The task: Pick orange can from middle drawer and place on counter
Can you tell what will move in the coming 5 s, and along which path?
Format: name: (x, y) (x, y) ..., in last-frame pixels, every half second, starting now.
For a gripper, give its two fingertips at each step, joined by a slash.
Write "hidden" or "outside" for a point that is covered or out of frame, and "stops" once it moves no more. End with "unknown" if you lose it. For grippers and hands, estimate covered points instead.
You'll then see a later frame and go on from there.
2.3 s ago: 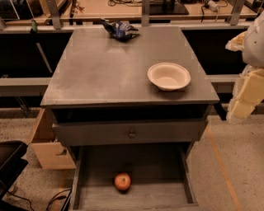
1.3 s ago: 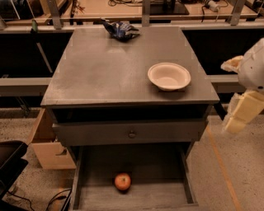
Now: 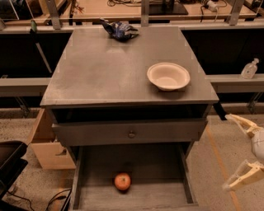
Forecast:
robot gripper with cream fingers: (226, 116)/(224, 189) (220, 121)/(215, 192) (201, 135)/(192, 204) (180, 145)/(171, 206) (161, 151)/(152, 206) (154, 150)/(145, 203) (143, 151)/(135, 200) (136, 153)/(129, 198) (132, 157)/(127, 200) (128, 160)/(124, 197) (121, 167)/(118, 190)

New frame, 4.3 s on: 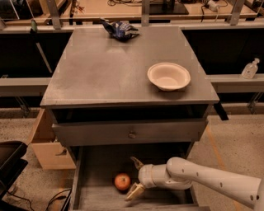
red-orange apple: (123, 181) (123, 181) (122, 181) (121, 181) (120, 181) (120, 181) (120, 181) (120, 180) (120, 177) (119, 177) (118, 179)
robot gripper with cream fingers: (131, 157)/(125, 200) (123, 165)/(120, 192) (120, 168)/(117, 190) (118, 169)/(116, 190) (116, 170)/(115, 190) (115, 170)/(114, 189) (118, 165)/(116, 195) (120, 160)/(117, 202) (118, 160)/(116, 204) (116, 164)/(114, 201) (114, 168)/(112, 198)

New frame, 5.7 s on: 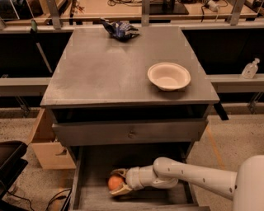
red-orange apple: (116, 183) (118, 181) (122, 176) (136, 156) (148, 140) (159, 121) (167, 94) (166, 85) (165, 76) (155, 61) (139, 42)
robot gripper with cream fingers: (111, 173)/(110, 193) (112, 171)/(111, 191) (116, 166)/(115, 186) (130, 146)/(129, 166) (140, 129)/(139, 150) (151, 108)/(149, 132) (158, 81)/(153, 103) (160, 72)/(152, 93) (162, 63)/(151, 83) (152, 48)/(141, 67) (136, 30)/(125, 46)

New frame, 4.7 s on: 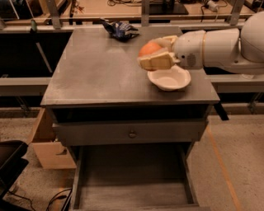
red-orange apple: (152, 56) (133, 35) (120, 29) (108, 32) (103, 40) (98, 47) (94, 52) (95, 54) (95, 55) (94, 55) (93, 55)
robot gripper with cream fingers: (148, 43)/(138, 61) (129, 23)/(119, 38) (115, 19)/(106, 31) (104, 24)/(96, 34) (99, 32)/(90, 41) (93, 40)/(84, 49) (90, 45)/(81, 54) (91, 47)/(82, 56) (91, 47)/(82, 56) (91, 47)/(81, 59) (91, 47)/(80, 61)

